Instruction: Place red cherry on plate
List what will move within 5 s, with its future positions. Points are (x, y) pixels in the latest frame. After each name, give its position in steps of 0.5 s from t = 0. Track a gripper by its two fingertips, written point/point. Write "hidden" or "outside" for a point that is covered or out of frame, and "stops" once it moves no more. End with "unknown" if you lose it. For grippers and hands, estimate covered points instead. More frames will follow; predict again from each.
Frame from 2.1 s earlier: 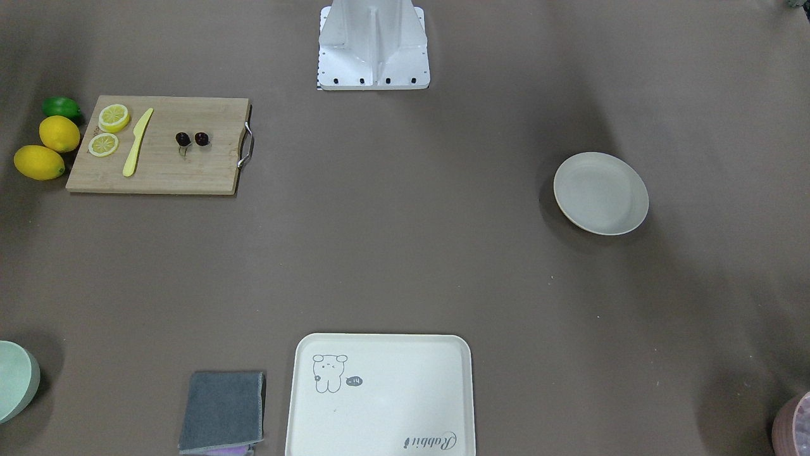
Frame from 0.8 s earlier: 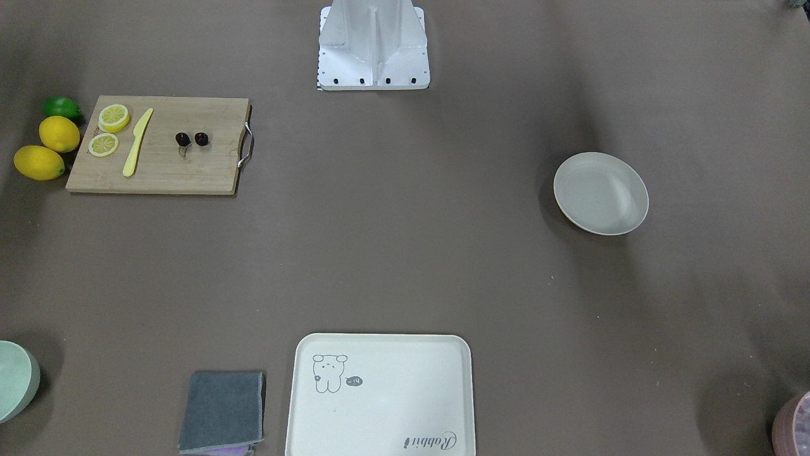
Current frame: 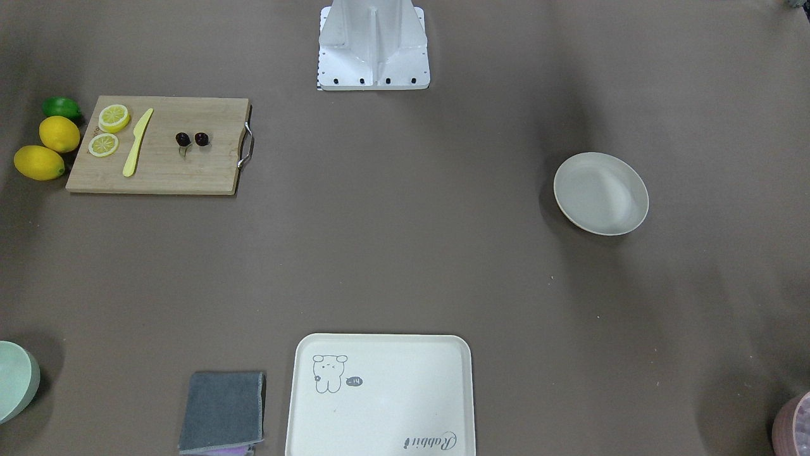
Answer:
round cream plate: (601, 194) (601, 194) (601, 194) (601, 194) (601, 194) (601, 194) (599, 197) (575, 206) (513, 216) (452, 225) (402, 227)
robot's left gripper: outside outside (767, 185)/(725, 177) (687, 213)/(650, 202) (665, 218)/(632, 208) (655, 215)/(630, 207) (642, 210)/(640, 210) (630, 209)/(628, 208) (598, 212)/(596, 212) (513, 226)/(511, 225) (445, 222)/(443, 222)

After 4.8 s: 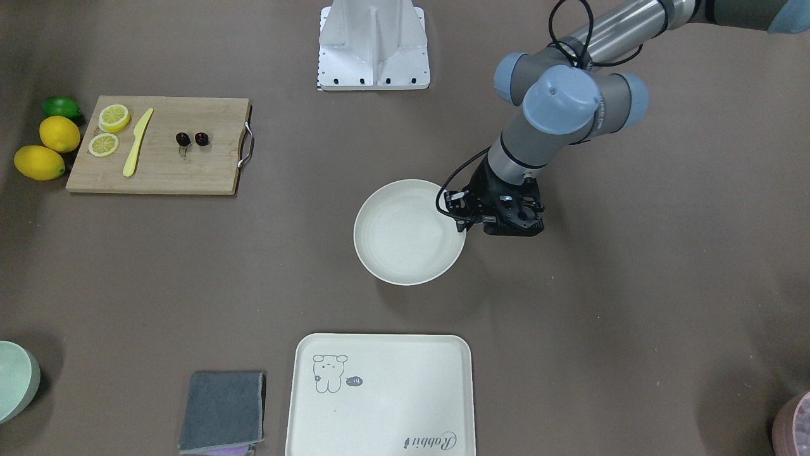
round cream plate: (409, 232) (386, 217) stops
robot's left gripper: (462, 227)/(460, 227) (425, 210)/(423, 210) (429, 211)/(427, 211) (453, 212)/(427, 210) (539, 207)/(499, 201) (678, 193)/(637, 181) (793, 166)/(750, 154) outside/(807, 152) outside stops

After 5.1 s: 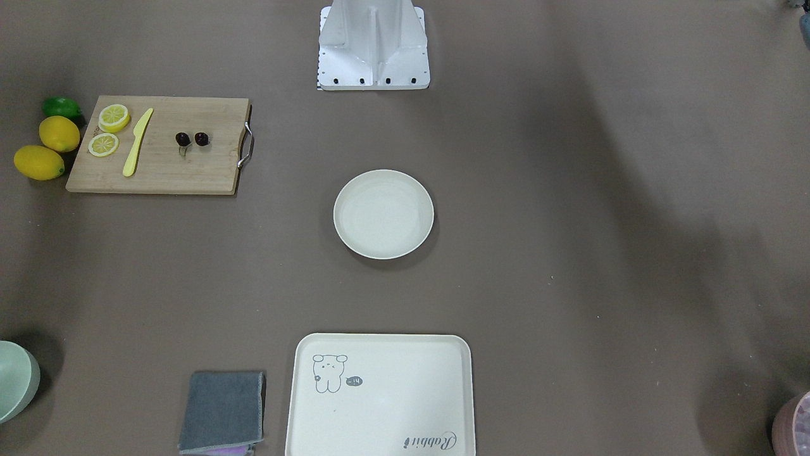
robot's right gripper: outside (15, 109)/outside (97, 113)/(55, 136) (155, 133)/(117, 153) (190, 140)/(153, 155) (195, 144)/(158, 155) (189, 133)/(152, 144) (198, 132)/(161, 142) (198, 133)/(163, 143) (193, 138)/(174, 143) (188, 139)/(179, 142)

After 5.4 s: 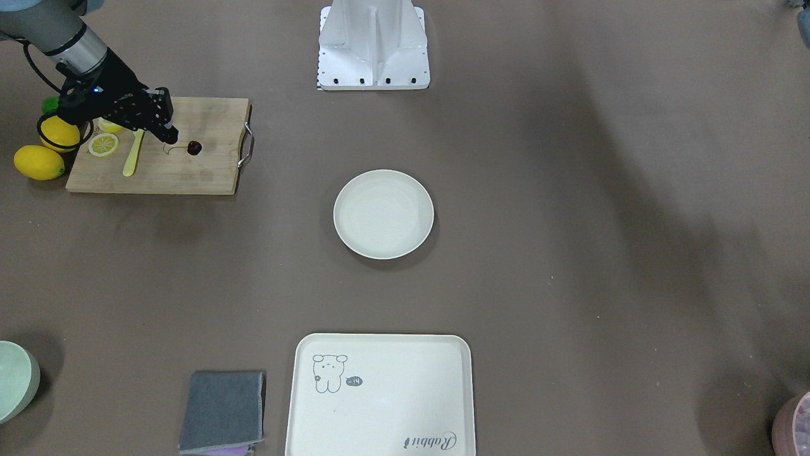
pair of dark red cherries: (182, 143) (234, 136) (286, 129) (329, 129) (344, 151) (359, 173) (367, 194) (371, 213) stops
robot's right gripper: (178, 138)/(169, 140) (207, 126)/(197, 128) (276, 100)/(266, 102) (330, 121)/(319, 122) (342, 153)/(332, 153) (354, 170)/(344, 171) (374, 183)/(363, 183) (379, 193)/(354, 193) (322, 195)/(276, 196) (195, 190)/(144, 194) (37, 169)/outside

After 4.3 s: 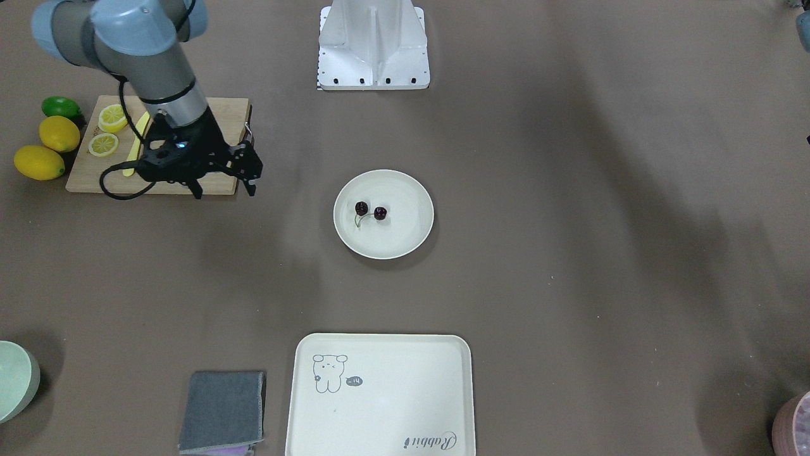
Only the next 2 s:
robot's right gripper: (250, 194)/(201, 197) (101, 180)/(46, 183) outside outside outside

